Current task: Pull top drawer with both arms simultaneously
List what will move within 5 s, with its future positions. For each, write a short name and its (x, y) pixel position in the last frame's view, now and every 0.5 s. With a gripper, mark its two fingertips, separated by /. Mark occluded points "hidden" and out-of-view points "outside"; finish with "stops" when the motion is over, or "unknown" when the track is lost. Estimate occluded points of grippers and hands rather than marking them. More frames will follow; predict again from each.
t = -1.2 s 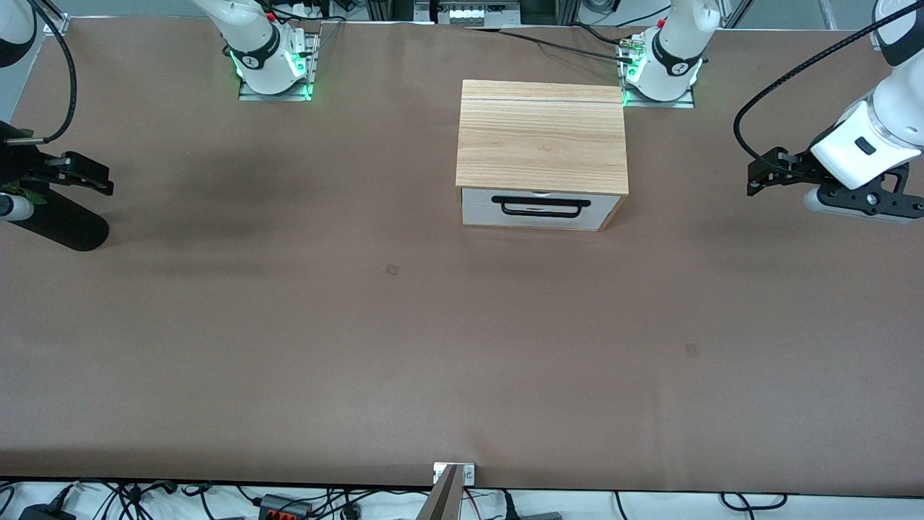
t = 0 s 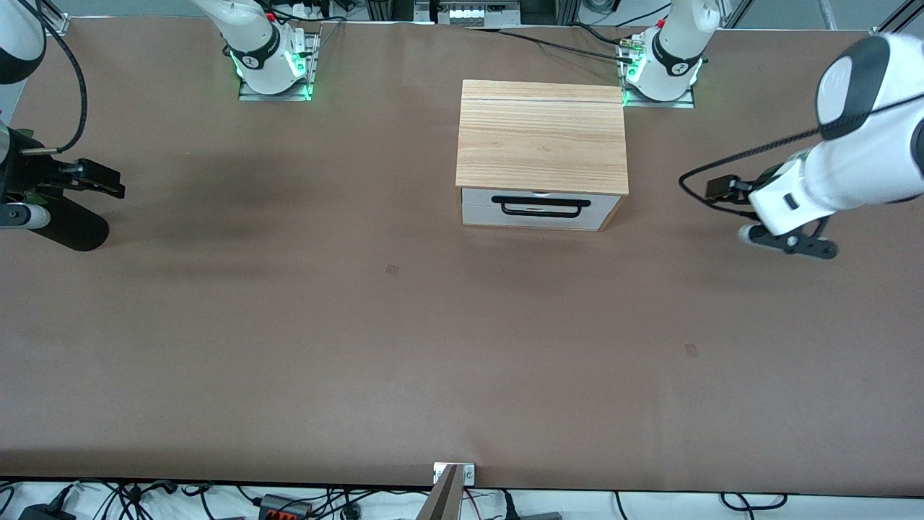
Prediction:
white-fronted wooden drawer with black handle: (543, 153) (543, 153) (543, 153) (543, 153) (543, 153) (543, 153) (543, 153) (543, 153) (543, 155) (543, 168) (543, 180)
robot's left gripper: (709, 199)/(757, 210) (663, 207)/(690, 223) (638, 212)/(638, 233) (605, 215)/(596, 235) (583, 213)/(577, 224) (573, 211)/(570, 216) (572, 212)/(571, 215) (572, 212)/(571, 215) (572, 213)/(571, 215) (574, 227)/(573, 229) (578, 251)/(576, 254)
robot's right gripper: (64, 194)/(120, 193) (149, 208)/(184, 203) (293, 258)/(305, 244) (406, 252)/(413, 230) (475, 235)/(482, 214) (497, 223)/(505, 202) (509, 210)/(513, 201) (512, 207)/(514, 202) (512, 208)/(514, 204) (514, 223)/(515, 219) (516, 250)/(518, 246)

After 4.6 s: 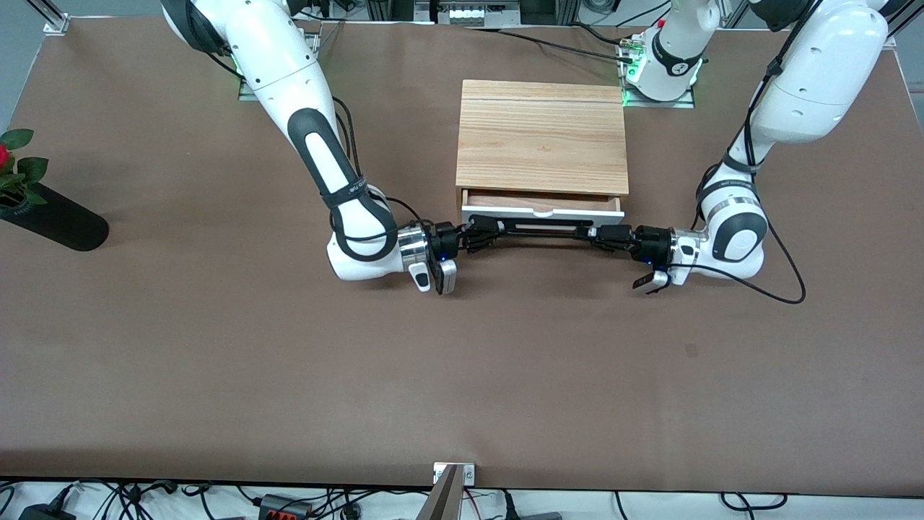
white-fronted wooden drawer with black handle: (543, 172) (543, 183) (544, 194) (544, 201) stops
robot's left gripper: (575, 232)/(573, 234) (579, 256)/(577, 258) (585, 263)/(579, 267) (594, 266)/(585, 271) (622, 274)/(627, 281) (673, 279)/(706, 286) (714, 262)/(758, 268) (755, 225)/(809, 231) (758, 204)/(811, 209) (768, 199)/(823, 204) (779, 190)/(835, 195)
robot's right gripper: (514, 229)/(515, 225) (517, 255)/(519, 251) (517, 258)/(519, 254) (511, 278)/(518, 263) (486, 295)/(496, 286) (417, 328)/(432, 333) (295, 327)/(318, 340) (165, 303)/(205, 317) (115, 257)/(168, 267) (94, 228)/(147, 237) (86, 207)/(141, 211)

